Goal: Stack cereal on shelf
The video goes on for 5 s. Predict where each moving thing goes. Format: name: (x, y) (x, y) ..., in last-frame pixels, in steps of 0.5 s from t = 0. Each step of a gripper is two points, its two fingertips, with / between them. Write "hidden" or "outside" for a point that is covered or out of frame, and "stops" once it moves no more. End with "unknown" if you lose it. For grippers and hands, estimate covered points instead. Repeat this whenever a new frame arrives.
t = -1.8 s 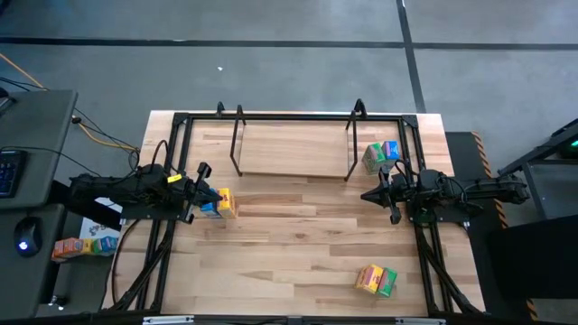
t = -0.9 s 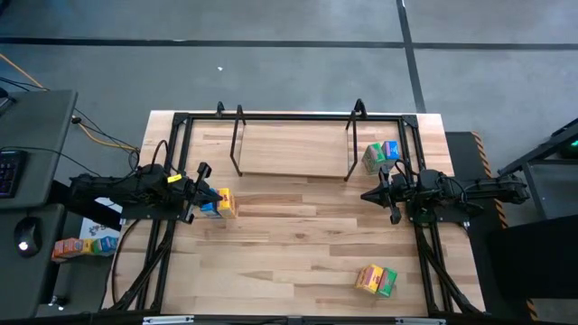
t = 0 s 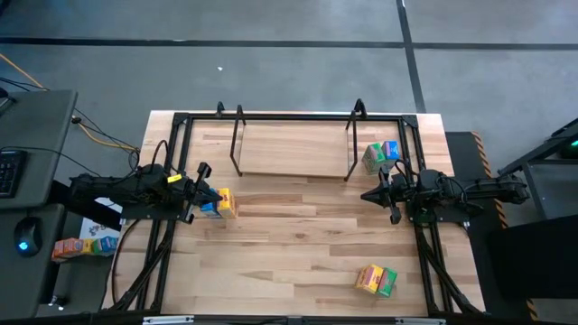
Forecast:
robot's right gripper: (361, 197)/(361, 197) (361, 197)/(361, 197) (361, 197)/(361, 197) (361, 197)/(361, 197) (360, 192)/(360, 192) (372, 174)/(372, 174) (372, 137)/(372, 137) (375, 132)/(390, 126) (376, 152)/(392, 146) (371, 151)/(386, 145) (368, 153)/(383, 146)

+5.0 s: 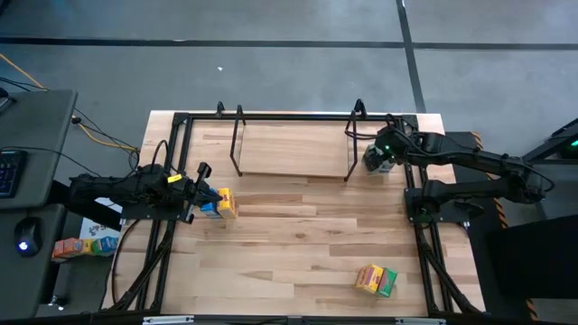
green cereal box: (373, 158) (373, 158) (373, 158) (373, 158) (371, 157) (359, 170) (339, 192) (323, 152) (327, 132) stops
robot's right gripper: (368, 153)/(383, 146) (366, 152)/(380, 144) (366, 154)/(381, 147) (367, 156)/(380, 150) (370, 156)/(377, 153) (378, 165)/(381, 163) (348, 192)/(349, 189) (327, 143)/(328, 140) (329, 130)/(330, 126) stops

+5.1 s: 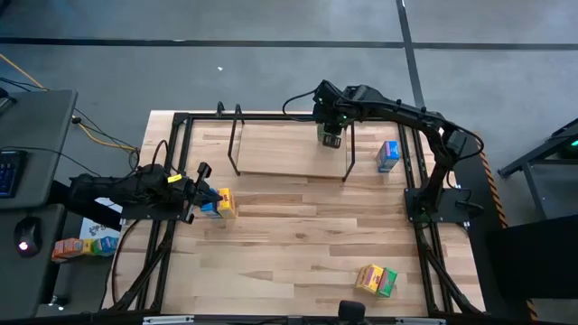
robot's right gripper: (327, 128)/(327, 125) (327, 130)/(328, 122) (329, 128)/(331, 119) (335, 135)/(337, 126) (332, 167)/(333, 156) (345, 204)/(346, 193) (375, 256)/(376, 255) (379, 285)/(379, 285) (376, 284)/(376, 284) (374, 284)/(374, 284) (366, 274)/(366, 274)

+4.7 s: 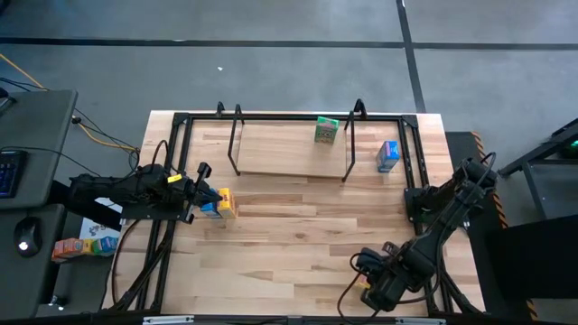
yellow cereal box: (369, 278) hidden hidden hidden hidden hidden (371, 239) stops
robot's right gripper: (369, 279)/(369, 279) (366, 275)/(366, 275) (367, 263)/(367, 263) (371, 243)/(371, 243) (374, 239)/(374, 239) (375, 257)/(375, 257) (376, 282)/(391, 280) (375, 292)/(395, 289) (380, 284)/(400, 282) (376, 285)/(395, 283) (381, 290)/(386, 288)

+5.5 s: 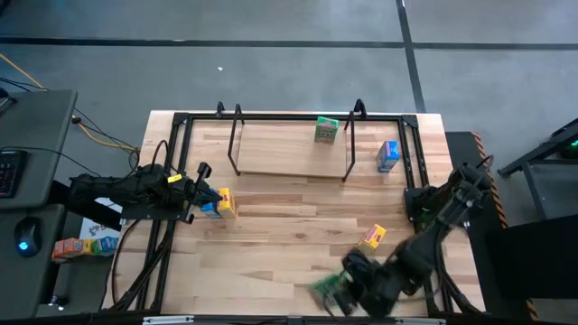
green cereal box: (329, 289) (320, 207) (321, 155) (327, 145) stops
robot's right gripper: (337, 292)/(339, 290) (307, 212)/(308, 210) (326, 147)/(328, 143) (331, 151)/(332, 148) (329, 151)/(330, 148) (327, 152)/(328, 147) (327, 153)/(328, 141) (324, 142)/(327, 128) (335, 167)/(339, 153) (329, 168)/(334, 154) (373, 118)/(387, 113)

